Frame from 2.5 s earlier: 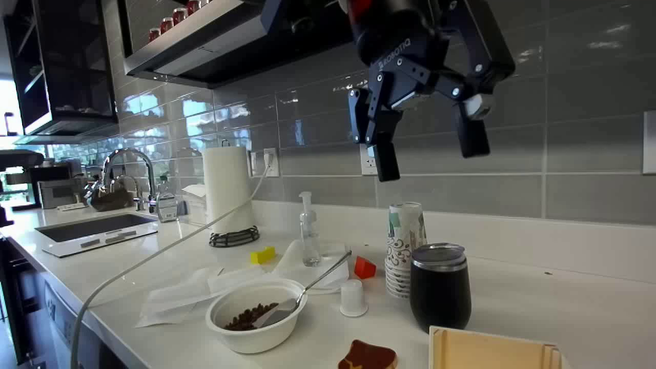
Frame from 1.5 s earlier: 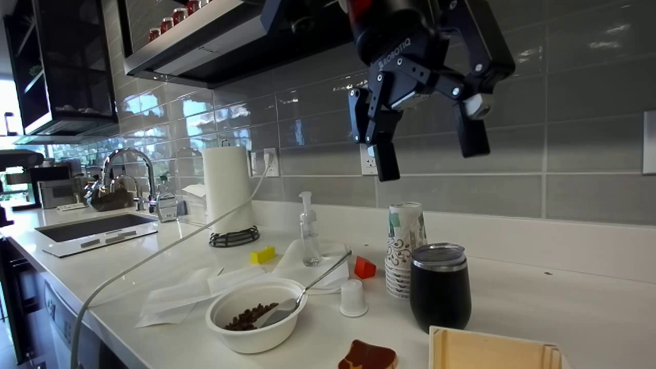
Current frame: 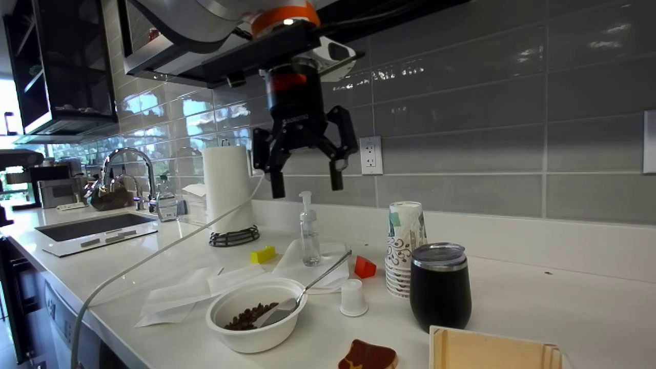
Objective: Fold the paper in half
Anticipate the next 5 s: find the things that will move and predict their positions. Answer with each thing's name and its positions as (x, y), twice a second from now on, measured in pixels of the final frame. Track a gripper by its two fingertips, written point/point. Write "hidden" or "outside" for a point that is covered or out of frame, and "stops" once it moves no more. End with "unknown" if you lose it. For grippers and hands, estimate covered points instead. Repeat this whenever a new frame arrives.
white paper towel sheet: (205, 289) (205, 289) (205, 289) (205, 289) (205, 289) (205, 289) (205, 289) (205, 289) (206, 289) (211, 291) (219, 287)
gripper: (338, 191)/(283, 199) (269, 212)/(214, 218) (237, 221)/(184, 226) (228, 247)/(180, 242) (251, 257)/(213, 246) (266, 271)/(230, 257) (261, 287)/(228, 270) (259, 292)/(227, 276) (251, 290)/(237, 284) (256, 280)/(256, 280) (262, 278)/(262, 278)

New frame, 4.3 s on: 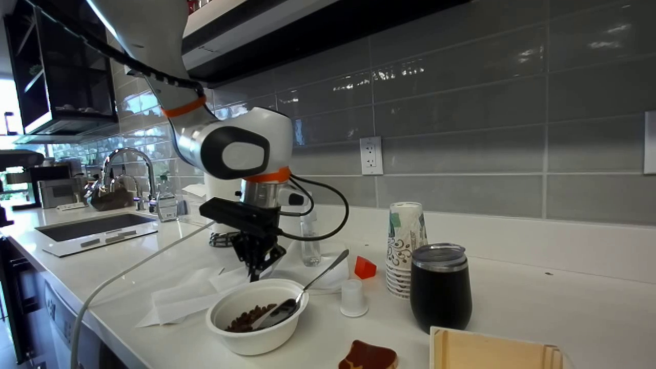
white paper towel sheet: (210, 291) (214, 290) (228, 283) (225, 282) (223, 282) (227, 279) (229, 276) (216, 270) (214, 254) (225, 251) (232, 269)
gripper: (253, 282)/(253, 282) (257, 284)/(257, 284) (269, 255)/(269, 255) (264, 245)/(264, 245) (258, 246)/(257, 246) (253, 251)/(252, 251) (245, 255)/(245, 255) (229, 246)/(228, 246) (221, 207)/(221, 208) (227, 208)/(226, 208) (238, 229)/(238, 229)

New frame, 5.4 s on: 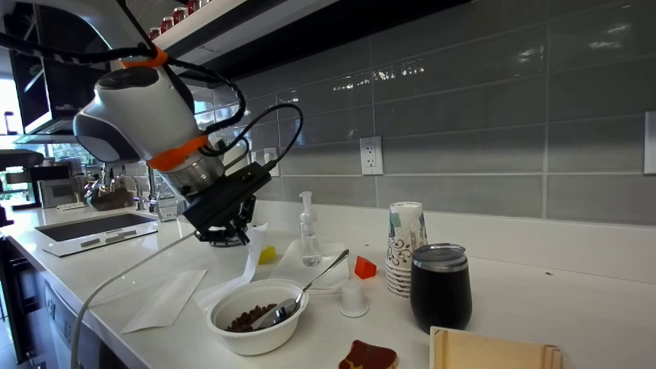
white paper towel sheet: (238, 274) (237, 274) (234, 277) (232, 280) (231, 284) (237, 286) (241, 288) (238, 289) (231, 290) (224, 291) (221, 291)
gripper: (245, 241)/(244, 241) (243, 242)/(242, 242) (237, 260)/(237, 260) (235, 272)/(235, 272) (235, 280)/(235, 280) (247, 286)/(247, 286) (259, 280)/(253, 298) (262, 272)/(252, 304) (260, 274)/(247, 306) (257, 266)/(240, 298) (250, 266)/(229, 298)

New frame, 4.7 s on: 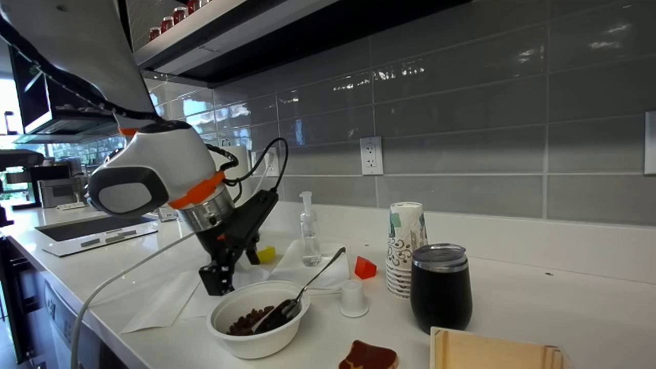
white paper towel sheet: (221, 291) (221, 290) (221, 288) (217, 289) (210, 291) (205, 292) (201, 297) (199, 304) (192, 312) (185, 323) (181, 334)
folded white paper towel: (165, 301) (165, 301) (165, 301) (165, 301) (164, 301) (160, 302) (152, 304) (149, 304) stops
gripper: (254, 264)/(235, 296) (248, 264)/(225, 297) (243, 260)/(215, 293) (229, 268)/(206, 293) (213, 278)/(207, 283) (207, 280)/(206, 280) (209, 272)/(209, 272) (214, 269)/(214, 269) (214, 283)/(213, 283) (206, 298)/(206, 298) (199, 325)/(198, 326)

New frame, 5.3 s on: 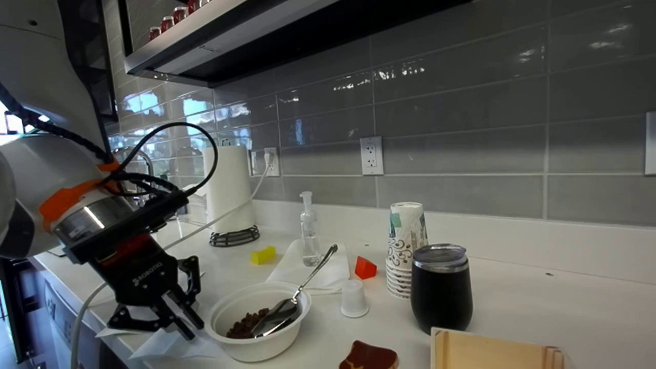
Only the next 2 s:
gripper: (201, 326)/(194, 333) (206, 315)/(170, 350) (195, 309)/(143, 356) (170, 316)/(108, 363) (161, 304)/(96, 343)

